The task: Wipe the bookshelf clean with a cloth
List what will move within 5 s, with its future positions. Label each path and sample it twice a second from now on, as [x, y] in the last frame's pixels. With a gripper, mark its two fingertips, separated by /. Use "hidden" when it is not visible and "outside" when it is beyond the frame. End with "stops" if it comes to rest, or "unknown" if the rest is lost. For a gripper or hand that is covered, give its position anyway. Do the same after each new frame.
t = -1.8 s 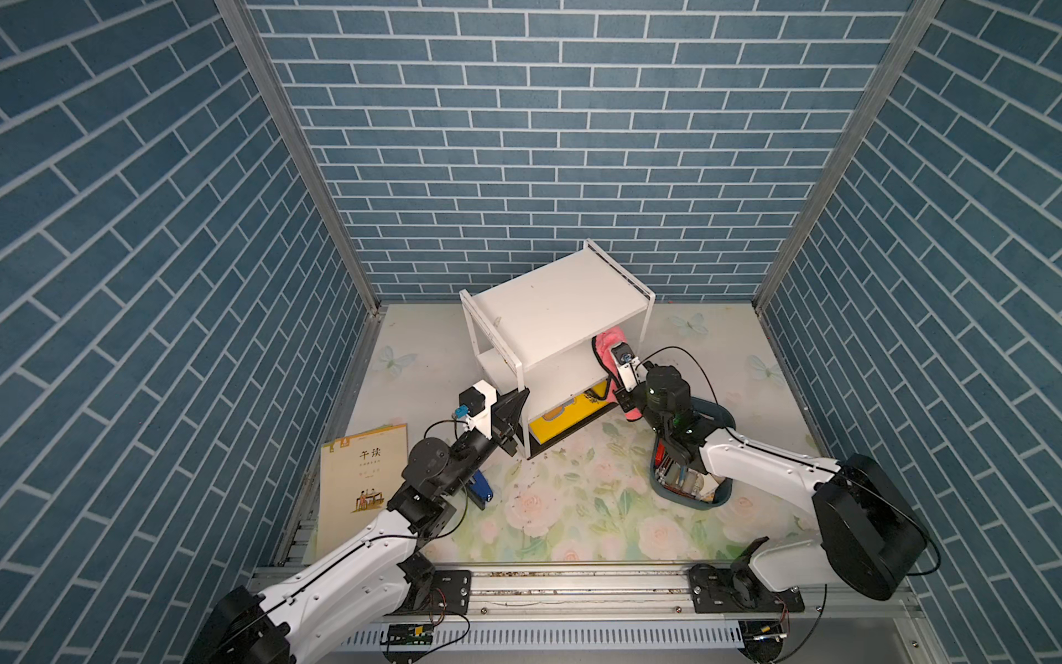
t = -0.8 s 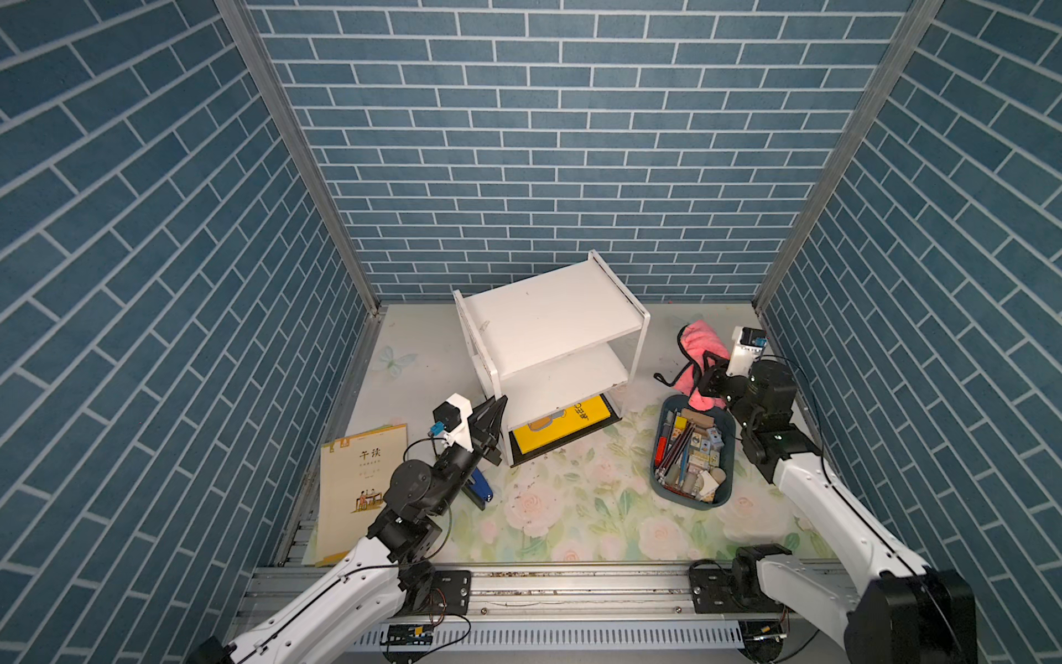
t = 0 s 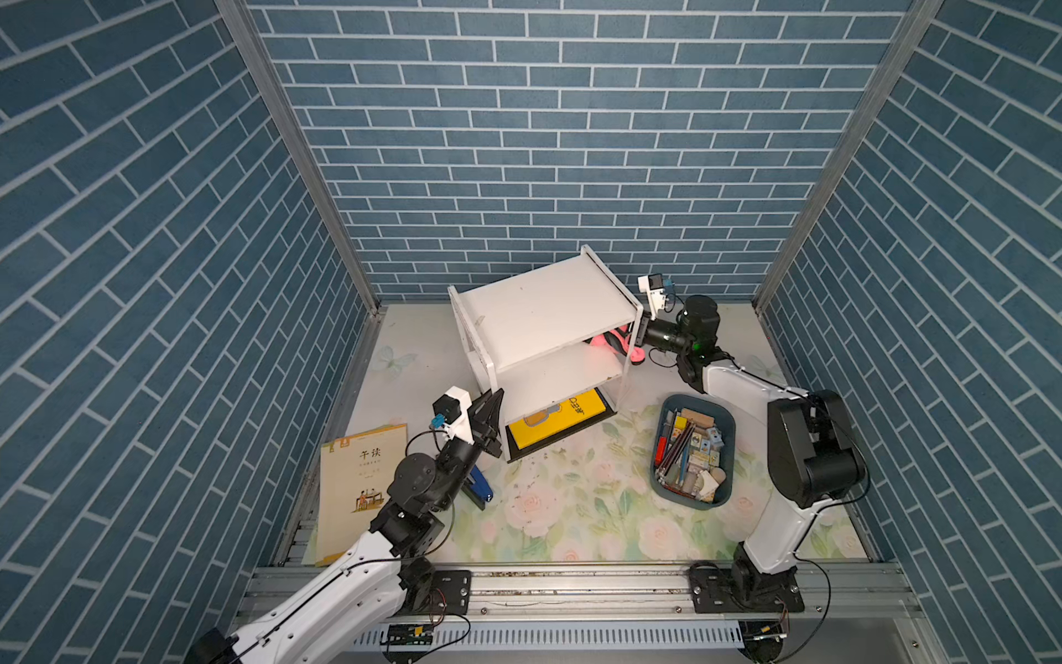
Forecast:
white bookshelf: [544, 349] [541, 347] [569, 357] [576, 360] [577, 360] [579, 359] [581, 358] [585, 355] [590, 350] [591, 339] [591, 339]
pink cloth: [614, 344] [611, 355] [619, 388] [650, 397] [624, 372] [654, 376] [684, 381] [692, 390] [667, 407] [665, 406] [628, 454]
yellow book: [556, 418] [546, 417] [556, 425] [564, 430] [566, 430] [568, 429] [570, 427] [573, 425] [580, 419] [587, 403] [587, 403]
robot's left gripper: [498, 389]/[502, 390] [486, 384]/[491, 385] [491, 374]/[497, 375] [496, 376]/[502, 378] [498, 377]/[504, 379] [500, 376]/[506, 378] [500, 375]/[506, 377] [509, 375]/[514, 377] [518, 375]/[523, 377] [512, 375]/[534, 382] [556, 455]/[575, 486]
robot's right gripper: [600, 317]/[601, 317] [598, 344]/[600, 344] [614, 385]/[615, 384] [641, 374]/[642, 373] [616, 340]/[618, 339] [627, 341]/[628, 341] [667, 358]/[669, 358] [693, 393]/[696, 394] [658, 401]/[661, 402] [662, 382]/[664, 382] [612, 458]/[613, 457]

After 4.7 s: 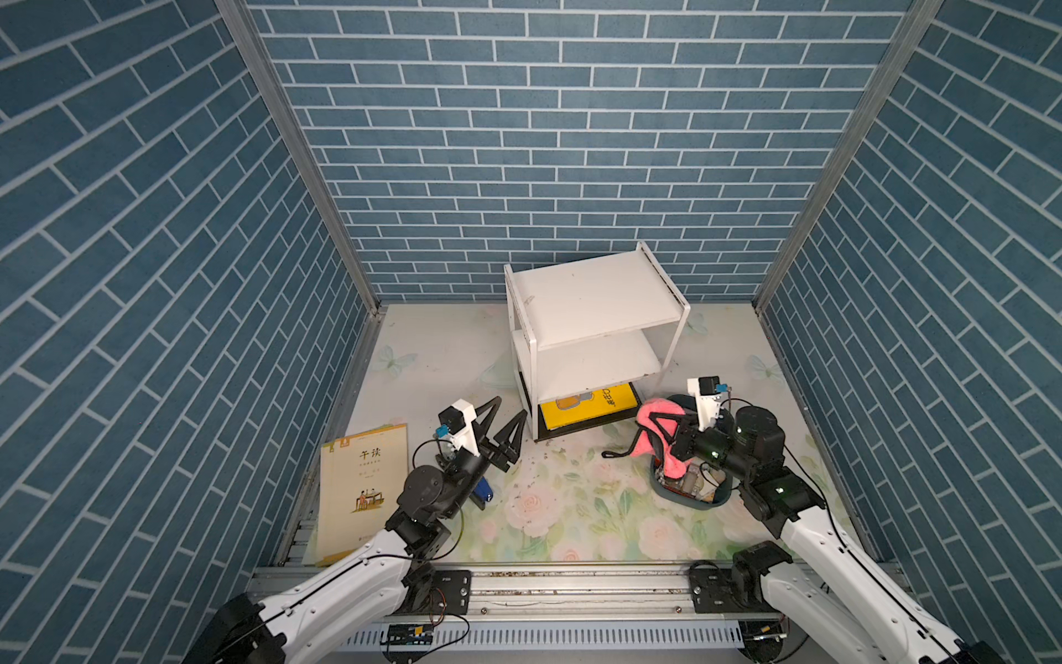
pink cloth: [660, 435] [606, 467] [587, 479] [591, 477] [592, 476] [592, 473] [592, 457] [465, 392] [488, 381] [507, 376] [515, 388]
robot's left gripper: [502, 400]/[527, 413] [570, 461]/[587, 496] [554, 439]/[582, 475] [577, 462]/[597, 503] [588, 474]/[609, 511] [598, 475]/[614, 499] [581, 460]/[585, 464] [464, 400]/[469, 399] [496, 376]/[499, 375] [519, 377]/[522, 376] [523, 389]/[527, 388]
robot's right gripper: [650, 417]/[652, 416] [591, 468]/[593, 466] [570, 473]/[583, 458] [618, 416]/[652, 398] [640, 418]/[678, 407] [649, 414]/[688, 407] [675, 399]/[717, 395] [630, 322]/[669, 301] [562, 296]/[600, 281] stops

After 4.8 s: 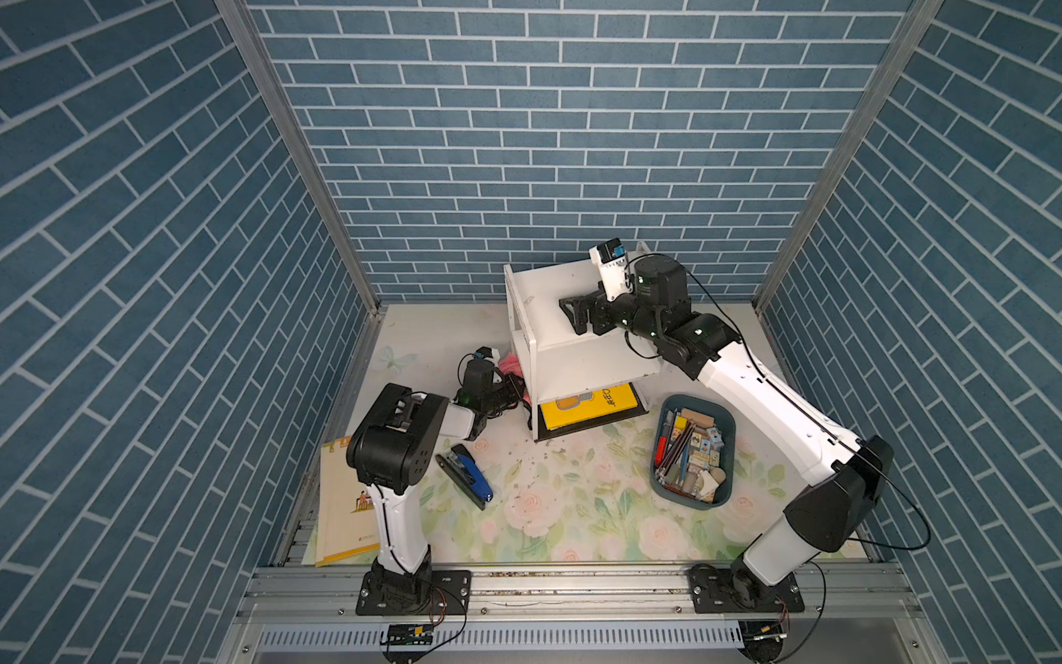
white bookshelf: [591, 339] [591, 339] [591, 339] [591, 339] [587, 338] [571, 337] [541, 332] stops
pink cloth: [514, 378] [516, 403] [510, 422] [490, 422] [535, 454] [563, 466] [604, 466] [559, 455] [554, 456] stops
yellow book: [587, 403] [587, 403] [587, 403] [587, 403] [584, 403] [568, 402] [538, 395] stops
robot's left gripper: [523, 383]/[526, 381] [527, 403]/[530, 402] [519, 438]/[523, 437] [484, 420]/[488, 420] [541, 463]/[545, 466] [560, 472]/[564, 475] [603, 470]/[606, 474] [552, 462]/[557, 464] [544, 468]/[561, 471] [535, 462]/[569, 473] [495, 462]/[520, 459]
robot's right gripper: [560, 303]/[599, 286] [562, 303]/[601, 286] [563, 307]/[601, 288] [683, 343]/[731, 330] [669, 358]/[689, 347] [625, 352]/[627, 349] [607, 360]/[618, 347] [648, 377]/[672, 369] [633, 424]/[651, 418] [584, 460]/[603, 451] [525, 477]/[550, 466]

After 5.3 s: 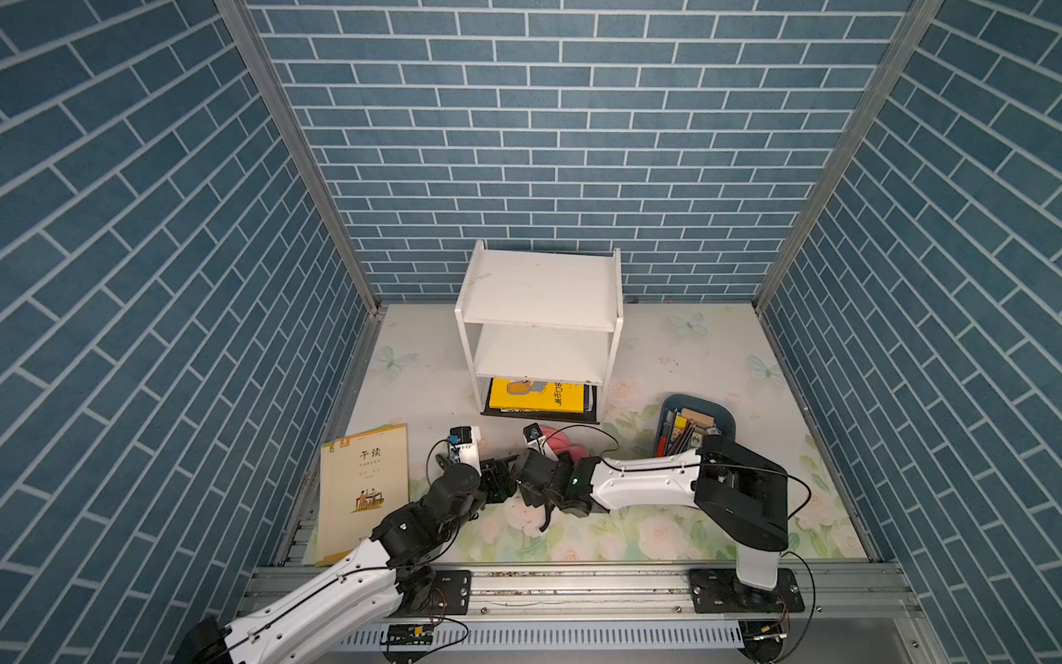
pink cloth: [559, 456] [561, 458] [574, 456] [665, 398] [647, 397] [628, 395] [609, 393] [600, 428] [591, 463] [583, 475] [587, 477]
robot's left gripper: [495, 461]/[520, 458] [495, 465]/[520, 462] [494, 462]/[517, 459] [450, 413]/[471, 402] [464, 379]/[484, 374] [468, 369]/[483, 366] [469, 368]/[484, 365] [469, 368]/[484, 365] [461, 380]/[478, 375] [436, 394]/[462, 385] [415, 415]/[450, 397]
robot's right gripper: [524, 478]/[555, 464] [549, 469]/[554, 467] [585, 458]/[588, 456] [668, 403]/[671, 403] [619, 364]/[621, 365] [604, 373]/[606, 373] [612, 399]/[614, 398] [624, 424]/[626, 423] [616, 460]/[619, 459] [568, 502]/[593, 477] [585, 442]/[621, 412]

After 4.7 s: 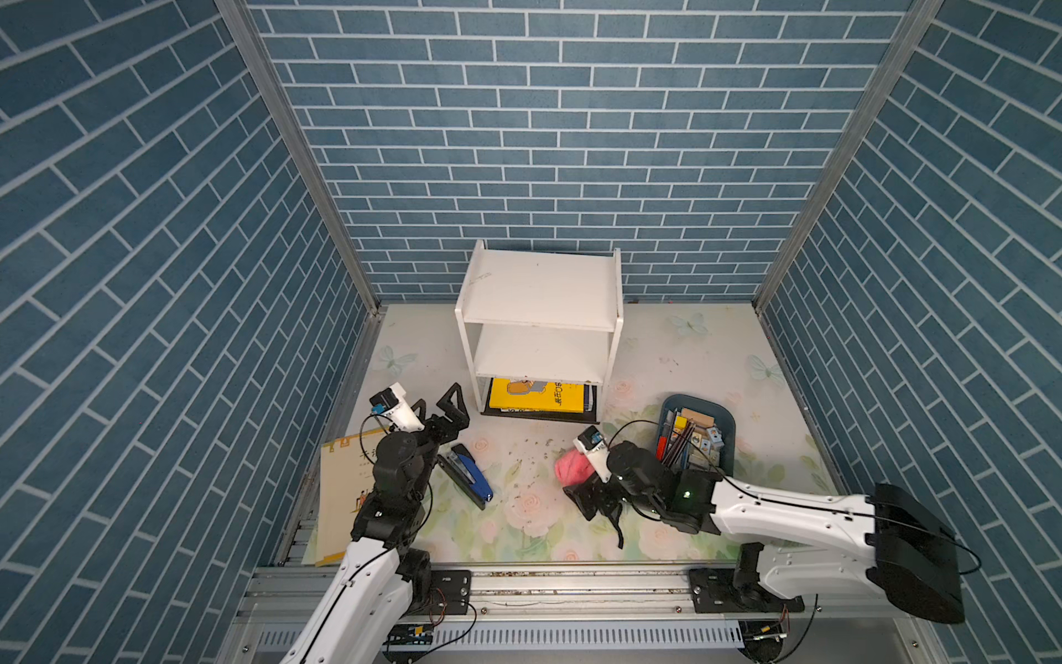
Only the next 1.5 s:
robot's left gripper: [424, 401]/[458, 386] [401, 414]/[439, 396] [379, 414]/[424, 402] [391, 405]/[433, 395]
robot's right gripper: [565, 491]/[595, 460] [645, 381]/[693, 371] [715, 396]/[760, 404] [708, 392]/[753, 398]

